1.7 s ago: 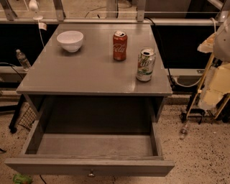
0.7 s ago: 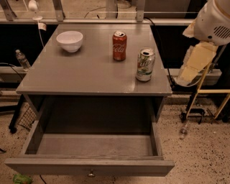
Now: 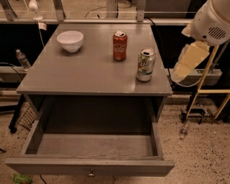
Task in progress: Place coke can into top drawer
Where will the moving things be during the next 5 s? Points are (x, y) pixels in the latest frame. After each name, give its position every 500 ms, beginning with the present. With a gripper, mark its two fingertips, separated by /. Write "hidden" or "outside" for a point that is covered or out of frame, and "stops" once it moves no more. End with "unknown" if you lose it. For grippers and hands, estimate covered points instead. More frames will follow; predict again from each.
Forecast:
red coke can: (120, 46) (120, 46) (120, 46) (120, 46) (120, 46) (120, 46) (120, 46) (119, 47) (116, 49) (113, 52) (110, 55)
robot gripper with yellow fingers: (175, 80)/(182, 32) (156, 57)/(166, 18) (138, 34)/(149, 4) (126, 36)/(138, 13) (118, 43)/(128, 24) (113, 46)/(123, 27) (110, 46)/(119, 31) (109, 48)/(117, 34) (108, 51)/(114, 37) (107, 55)/(112, 40) (104, 58)/(109, 43)

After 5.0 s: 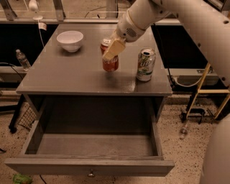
red coke can: (110, 55) (110, 57) (107, 70) (102, 89) (97, 107) (98, 115) (101, 125) (103, 131) (103, 125) (101, 127) (98, 128)
robot gripper with yellow fingers: (104, 58)/(109, 43) (104, 61)/(109, 44) (101, 75)/(105, 57) (96, 94)/(100, 75) (91, 114)/(95, 93) (91, 121)/(96, 102) (93, 131)/(99, 113) (95, 136)/(102, 119) (95, 130)/(102, 115) (93, 131)/(100, 117) (90, 132)/(98, 118)

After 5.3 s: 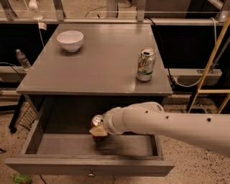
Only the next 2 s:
robot gripper with yellow fingers: (90, 132)/(98, 118) (90, 131)/(99, 117) (87, 140)/(109, 107) (89, 141)/(114, 105) (96, 139)/(125, 103)

